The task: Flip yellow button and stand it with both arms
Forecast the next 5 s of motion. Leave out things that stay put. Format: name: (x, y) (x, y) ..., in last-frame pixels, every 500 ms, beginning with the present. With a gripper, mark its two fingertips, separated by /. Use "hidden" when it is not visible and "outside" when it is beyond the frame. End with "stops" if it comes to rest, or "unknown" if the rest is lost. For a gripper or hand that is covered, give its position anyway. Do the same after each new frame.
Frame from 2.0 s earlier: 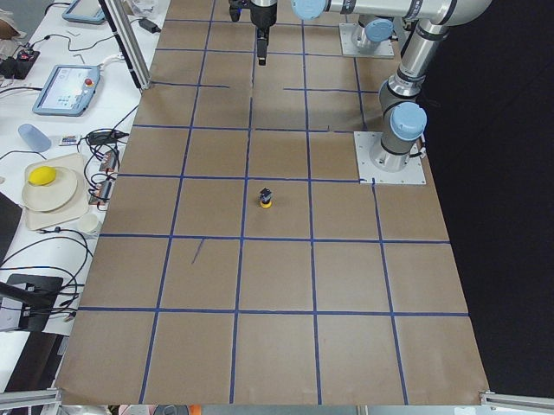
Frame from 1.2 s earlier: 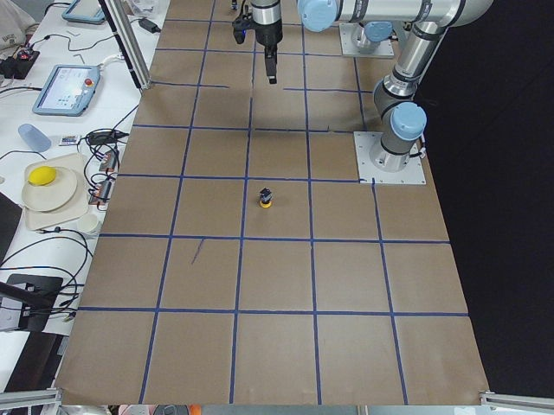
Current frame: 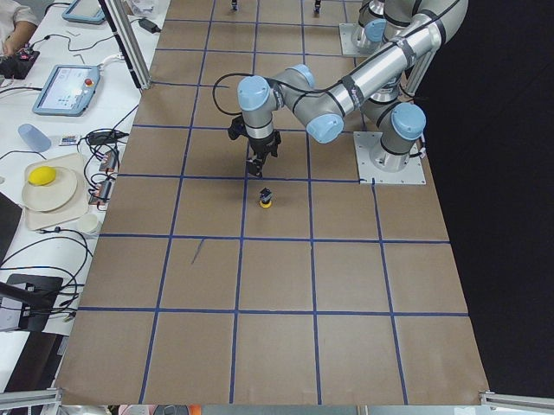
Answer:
yellow and black push button: (266, 198) (266, 198) (266, 198) (266, 197) (264, 189) (261, 181) (260, 164) (265, 103) (270, 41) (272, 17) (274, 2)
robot's left gripper: (261, 176)/(274, 157) (259, 195)/(275, 177) (260, 202)/(276, 185) (262, 201)/(277, 185) (263, 200)/(274, 188) (262, 196)/(269, 189) (261, 167)/(268, 159) (268, 105)/(272, 94) (271, 46)/(273, 34) (276, 17)/(276, 6) (274, 9)/outside

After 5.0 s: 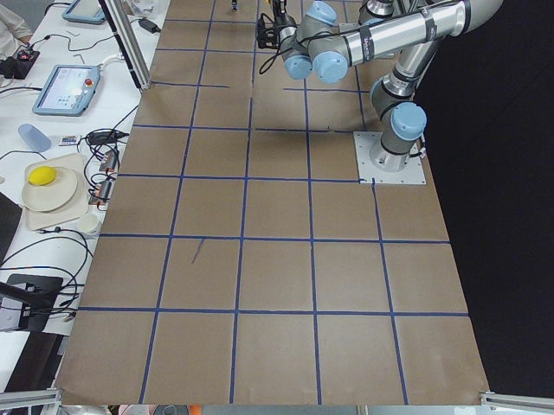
robot's right gripper: outside outside outside/(270, 1) outside/(271, 3) outside/(273, 2) outside/(277, 1) outside/(281, 4) outside/(278, 4) (265, 1)/(275, 4) (265, 0)/(275, 3) outside

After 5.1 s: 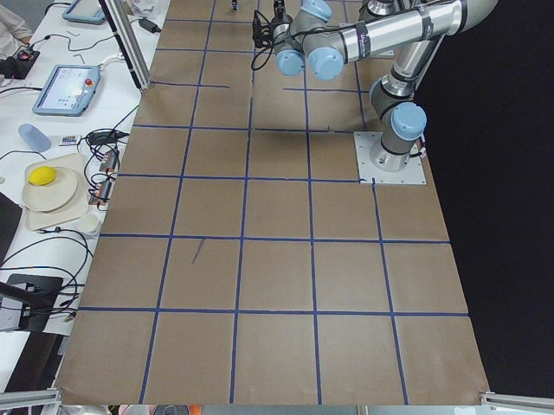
robot's left gripper: (278, 19)/outside (272, 42)/(269, 15) (264, 81)/(263, 55) (258, 86)/(261, 66) (266, 66)/(267, 49) (267, 62)/(268, 44) stops
robot's right gripper: outside outside outside outside outside outside outside outside (280, 2)/(271, 1) outside outside

